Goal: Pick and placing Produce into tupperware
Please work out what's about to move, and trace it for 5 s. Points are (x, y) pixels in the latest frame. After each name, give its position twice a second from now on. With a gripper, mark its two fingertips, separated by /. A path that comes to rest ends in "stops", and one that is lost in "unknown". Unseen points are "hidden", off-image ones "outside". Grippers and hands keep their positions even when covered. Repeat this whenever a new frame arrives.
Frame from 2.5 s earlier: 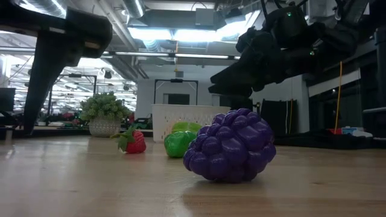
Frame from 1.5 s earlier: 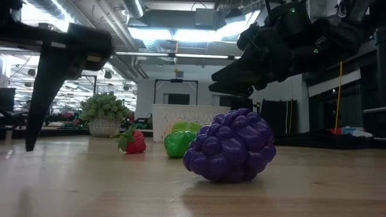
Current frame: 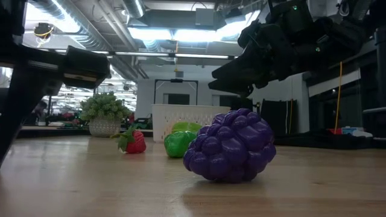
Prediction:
robot's left gripper: outside outside outside (17, 115)/outside (126, 35)/(111, 30) (148, 43)/(143, 41) (151, 56)/(149, 53) (152, 54)/(151, 52) (154, 56)/(155, 54) (174, 71)/(175, 69) (189, 81)/(190, 79)
robot's right gripper: (212, 76)/(208, 87) (212, 76)/(208, 86) (212, 75)/(208, 86) (212, 75)/(208, 86) (221, 44)/(213, 55) (249, 47)/(239, 55) (263, 52)/(255, 59) (259, 57)/(253, 63) stops

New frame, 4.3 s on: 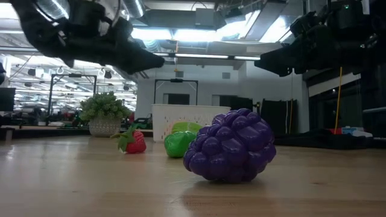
robot's left gripper: (164, 64)/(164, 62) (186, 79)/(187, 77) (184, 84)/(184, 83) (179, 92)/(178, 92) (174, 100)/(173, 99) (173, 110)/(170, 109) (169, 122)/(165, 122) (171, 122)/(164, 122) (191, 90)/(188, 91) (187, 49)/(184, 46) (160, 41)/(156, 37)
robot's right gripper: (259, 58)/(253, 64) (259, 58)/(253, 64) (260, 60)/(253, 65) (260, 63)/(254, 68) (261, 68)/(254, 72) (261, 68)/(255, 73) (262, 71)/(255, 76) (262, 72)/(255, 76) (262, 71)/(255, 75) (262, 70)/(255, 75) (261, 67)/(255, 72)

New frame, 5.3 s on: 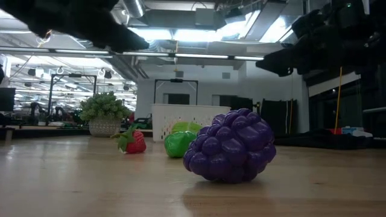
yellow toy vegetable: hidden hidden hidden hidden hidden hidden (125, 143) (125, 143) (124, 142) (143, 129) (161, 92)
robot's left gripper: (149, 46)/(144, 41) (139, 52)/(130, 47) (140, 54)/(133, 49) (141, 55)/(133, 52) (139, 91)/(127, 92) (133, 129)/(119, 133) (130, 145)/(118, 149) (123, 148)/(120, 149) (125, 148)/(121, 149) (146, 132)/(145, 132) (164, 96)/(164, 96)

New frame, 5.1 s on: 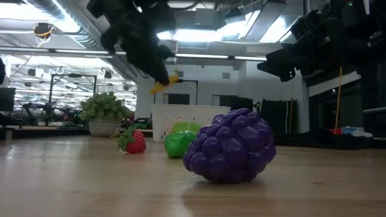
yellow toy vegetable: (164, 84) (170, 59) (174, 43) (173, 42) (178, 50) (186, 65) (188, 72) (190, 79) (193, 85) (197, 87) hidden
robot's left gripper: (168, 85)/(167, 85) (179, 46)/(179, 46) (175, 39)/(175, 39) (177, 40)/(177, 40) (177, 45)/(177, 44) (194, 60)/(194, 59) (201, 73)/(201, 73) (192, 76)/(192, 76) (199, 85)/(199, 85) (202, 91)/(202, 91) (208, 108)/(208, 108)

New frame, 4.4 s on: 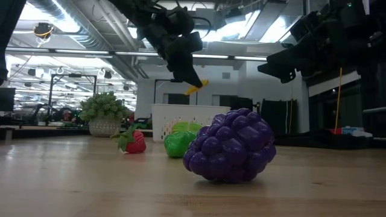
robot's left gripper: (201, 87)/(201, 87) (207, 105)/(207, 105) (207, 113)/(207, 113) (206, 115)/(206, 113) (204, 110)/(205, 107) (198, 88)/(198, 84) (192, 63)/(189, 59) (170, 50)/(167, 45) (149, 42)/(146, 39) (140, 43)/(137, 41) (137, 40)/(134, 38)
robot's right gripper: (266, 61)/(257, 69) (266, 61)/(257, 69) (266, 61)/(257, 69) (266, 61)/(257, 69) (266, 61)/(257, 69) (266, 62)/(257, 70) (267, 65)/(258, 73) (267, 65)/(258, 73) (267, 63)/(257, 71) (258, 56)/(248, 66) (222, 73)/(214, 79)

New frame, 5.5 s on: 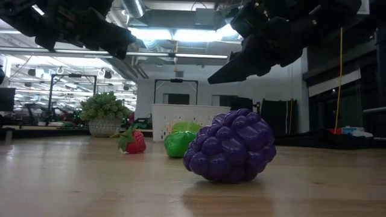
robot's left gripper: (136, 38)/(131, 35) (137, 39)/(130, 34) (136, 42)/(128, 37) (138, 47)/(132, 43) (137, 48)/(133, 45) (135, 52)/(131, 49) (135, 54)/(129, 50) stops
robot's right gripper: (216, 77)/(209, 82) (215, 77)/(209, 83) (212, 79)/(208, 85) (197, 108)/(195, 109) (190, 121)/(189, 119) (184, 114)/(185, 112) (179, 107)/(182, 106) (182, 110)/(184, 108) (187, 117)/(191, 116) (190, 143)/(194, 137) (184, 139)/(191, 134)

